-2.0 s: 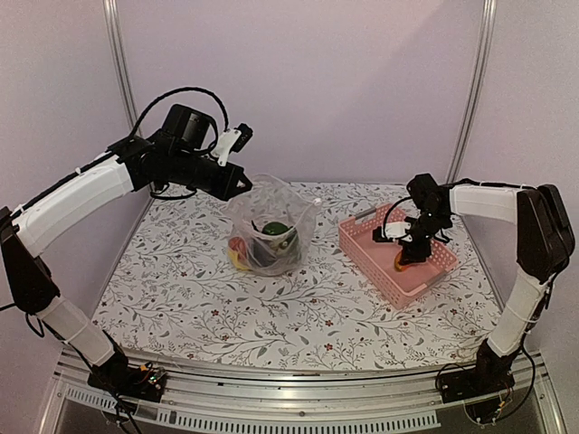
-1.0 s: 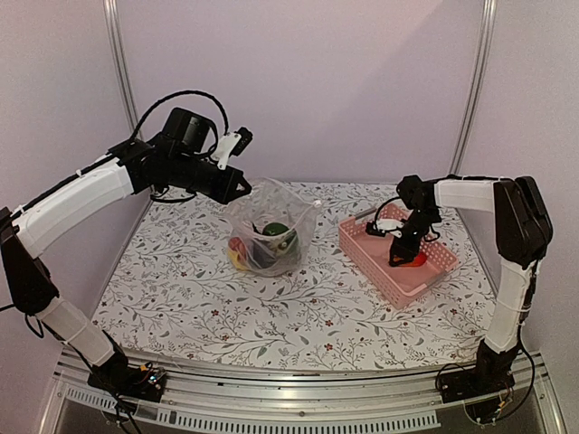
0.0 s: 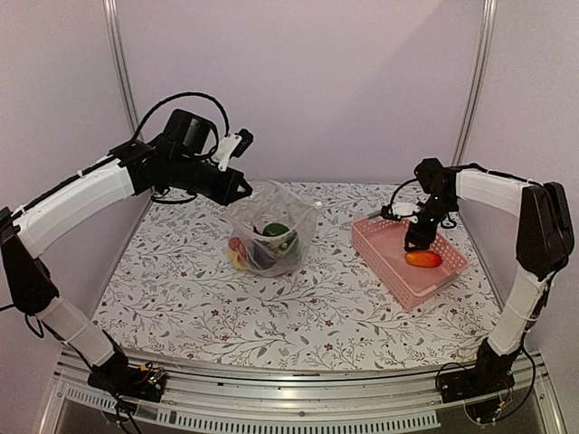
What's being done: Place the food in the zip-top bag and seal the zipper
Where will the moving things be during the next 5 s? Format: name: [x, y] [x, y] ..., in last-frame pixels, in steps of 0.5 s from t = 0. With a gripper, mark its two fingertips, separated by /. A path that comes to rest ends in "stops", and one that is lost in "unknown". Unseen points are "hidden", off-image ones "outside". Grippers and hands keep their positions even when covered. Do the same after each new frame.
red-orange mango: [423, 259] [424, 261] [419, 253] [378, 194] [312, 177] [276, 187] [274, 211] [272, 230] stops
robot's right gripper: [408, 250]/[413, 231] [423, 260]/[426, 241] [419, 263]/[421, 252] [390, 200]/[393, 190] [308, 171]/[307, 155] [273, 191]/[273, 171] [295, 206]/[298, 176] [335, 219]/[337, 197] [324, 226]/[324, 209] [316, 218]/[315, 208] [317, 212]/[317, 211]

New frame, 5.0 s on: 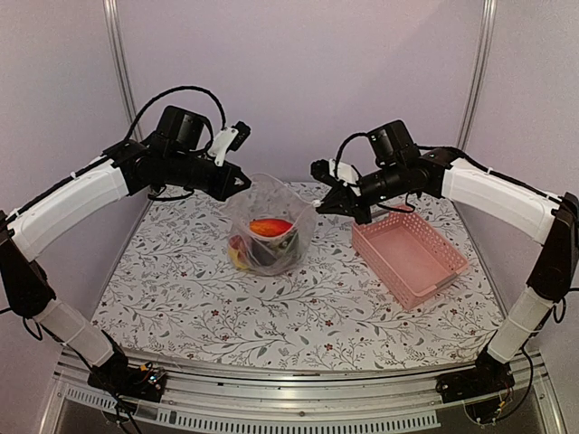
red-orange mango: [271, 227] [277, 227] [295, 236] [305, 245] [306, 244] [306, 243] [306, 244] [306, 242] [307, 242] stops
clear zip-top bag: [271, 225] [274, 223] [291, 235] [303, 248] [306, 249] [307, 250] [307, 250] [306, 248] [307, 247] stops
purple eggplant: [261, 250] [267, 245] [281, 252] [292, 261] [294, 261] [295, 261] [295, 261] [296, 260] stops
green cucumber: [283, 241] [299, 244] [314, 253] [325, 262] [330, 266] [330, 267] [330, 268] [331, 267] [332, 266] [335, 265] [337, 265]
yellow lemon: [238, 259] [254, 265] [271, 274] [279, 278] [281, 279] [281, 279] [281, 279] [281, 279] [281, 278] [283, 281] [283, 284]
cluster of small red fruits: [241, 246] [286, 265] [302, 277] [313, 288] stops
robot's left gripper: [249, 184]/[249, 184] [245, 157]/[259, 169] [303, 167]/[314, 194] [330, 178]/[336, 204] [347, 187]/[351, 204] [351, 197]/[353, 208] [351, 202]/[352, 206] [346, 199]/[347, 202] [340, 198]/[341, 201] [319, 198]/[320, 201] [281, 200]/[283, 204]
robot's right gripper: [318, 211]/[318, 210] [320, 196]/[320, 196] [330, 196]/[330, 196] [349, 222]/[349, 222] [350, 215]/[350, 213] [350, 214]/[350, 213] [350, 213]/[350, 213] [351, 208]/[351, 207] [357, 208]/[357, 208] [367, 203]/[367, 202] [374, 200]/[374, 200]

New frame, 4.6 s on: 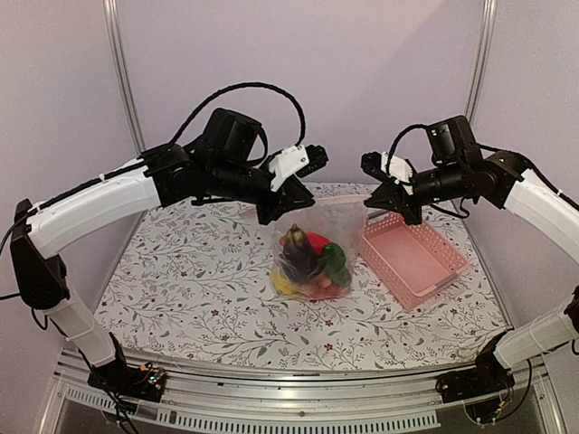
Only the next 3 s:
red-orange mango: [308, 244] [308, 246] [308, 248] [303, 223] [284, 217] [278, 255] [281, 289]
clear zip-top bag: [310, 244] [312, 245] [313, 246] [305, 218] [287, 219] [277, 244] [275, 260]
purple eggplant: [298, 255] [293, 255] [289, 256] [281, 227] [266, 226] [255, 255] [250, 276]
green cucumber: [336, 265] [337, 265] [338, 265] [333, 236] [308, 223] [298, 242] [299, 259]
yellow lemon: [283, 282] [283, 285] [282, 288] [284, 270] [267, 233] [254, 221] [252, 224]
cluster of small red fruits: [316, 286] [315, 286] [315, 287] [309, 261] [286, 234] [272, 233] [270, 240]
robot's left gripper: [309, 198]/[310, 202] [275, 205]/[276, 209] [252, 208]/[253, 212] [243, 187]/[245, 189] [243, 159]/[245, 161] [200, 187]/[219, 209] [160, 134]/[199, 143]
robot's right gripper: [369, 202]/[369, 202] [374, 201]/[374, 201] [375, 201]/[375, 201] [363, 183]/[363, 183] [345, 153]/[345, 153] [374, 225]/[375, 207] [417, 151]/[443, 141]

